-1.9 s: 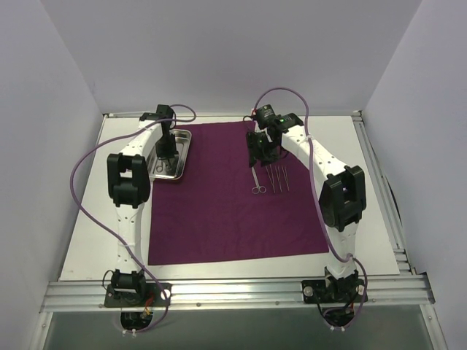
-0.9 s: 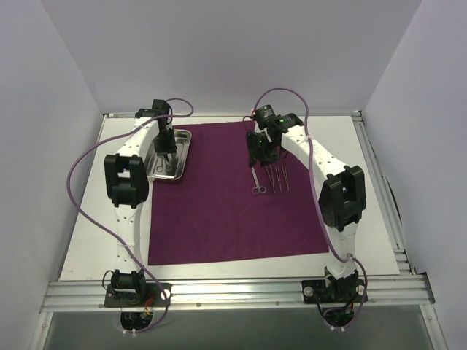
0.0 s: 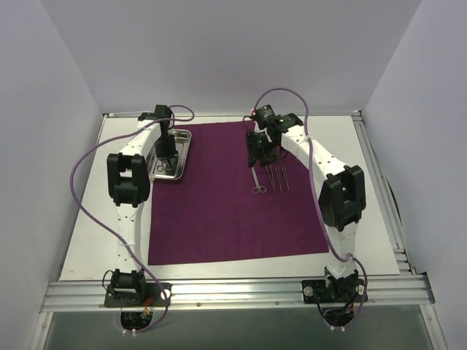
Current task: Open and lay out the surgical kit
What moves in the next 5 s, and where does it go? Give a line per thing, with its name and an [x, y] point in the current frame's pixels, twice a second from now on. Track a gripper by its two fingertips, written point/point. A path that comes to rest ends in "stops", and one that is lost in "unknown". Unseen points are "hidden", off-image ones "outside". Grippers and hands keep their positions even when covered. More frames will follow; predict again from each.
steel ring-handled scissors: [163, 159] [162, 151] [163, 145] [187, 193] [193, 206] [193, 206] [193, 206] [193, 206] stops
left gripper: [164, 160]/[171, 160] [163, 152]/[168, 151] [164, 147]/[168, 145] [175, 154]/[180, 152] [183, 177]/[193, 175] [180, 200]/[195, 198] [183, 206]/[197, 205] [187, 208]/[196, 208] stops
right gripper: [250, 167]/[263, 166] [248, 165]/[261, 164] [243, 161]/[256, 160] [227, 153]/[240, 155] [229, 159]/[243, 162] [239, 161]/[253, 164] stops

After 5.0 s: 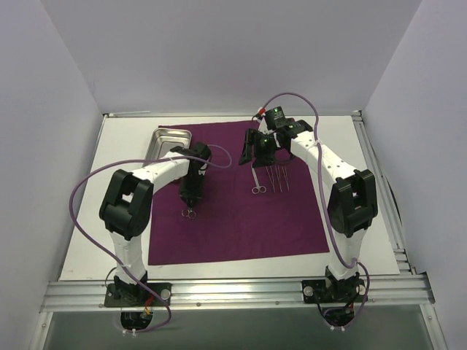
steel ring-handled scissors: [190, 203] [203, 185] [224, 181] [224, 181] [224, 181] [223, 180] [222, 179] [221, 179] [218, 179] [223, 176] [232, 181]
left gripper: [189, 206]/[193, 206] [202, 187]/[206, 187] [222, 175]/[227, 175] [220, 177]/[229, 177] [216, 182]/[226, 181] [213, 179]/[226, 178] [214, 179]/[225, 179] [216, 181]/[223, 181] [215, 180]/[220, 180] [222, 177]/[226, 176] [226, 178]/[231, 177]
right gripper: [239, 164]/[253, 167] [242, 160]/[256, 163] [262, 149]/[278, 154] [267, 153]/[283, 157] [269, 154]/[284, 158] [269, 155]/[284, 159] [269, 155]/[284, 160] [269, 155]/[284, 160] [269, 155]/[284, 160] [268, 155]/[284, 160] [266, 157]/[280, 162]

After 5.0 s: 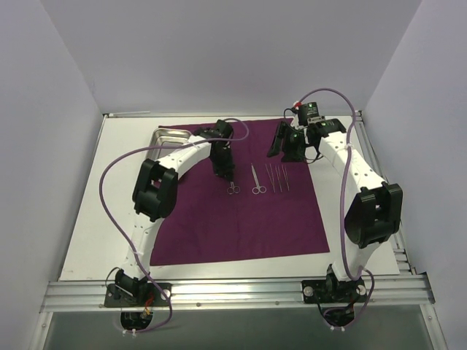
steel ring-handled scissors: [232, 181] [232, 181] [232, 181] [232, 181] [232, 181] [232, 181] [232, 180] [241, 182] stops
left gripper: [228, 179]/[233, 179] [197, 166]/[209, 163] [165, 170]/[179, 167] [157, 173]/[171, 168] [155, 174]/[169, 169] [154, 176]/[168, 171] [155, 176]/[170, 172] [157, 178]/[172, 173] [157, 178]/[173, 172] stops
right gripper: [268, 156]/[282, 161] [242, 167]/[254, 168] [227, 172]/[240, 171] [226, 180]/[237, 179] [228, 184]/[236, 184] [230, 184]/[234, 184] [230, 184]/[234, 184] [239, 186]/[243, 186] [239, 185]/[247, 185] [235, 181]/[248, 181] [228, 171]/[247, 171]

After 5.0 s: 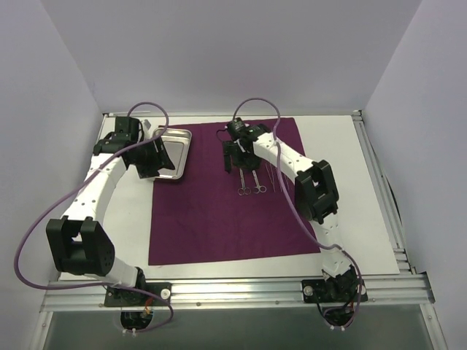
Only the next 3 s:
left gripper: [157, 176]/[174, 169] [161, 171]/[181, 167] [173, 164]/[190, 161] [180, 167]/[193, 166] [186, 161]/[193, 160] [179, 157]/[197, 153] [175, 154]/[199, 149]
right gripper: [228, 171]/[247, 171] [245, 158]/[265, 158] [263, 160]/[283, 162] [270, 161]/[291, 164] [271, 163]/[291, 165] [269, 165]/[290, 168] [267, 167]/[289, 169]

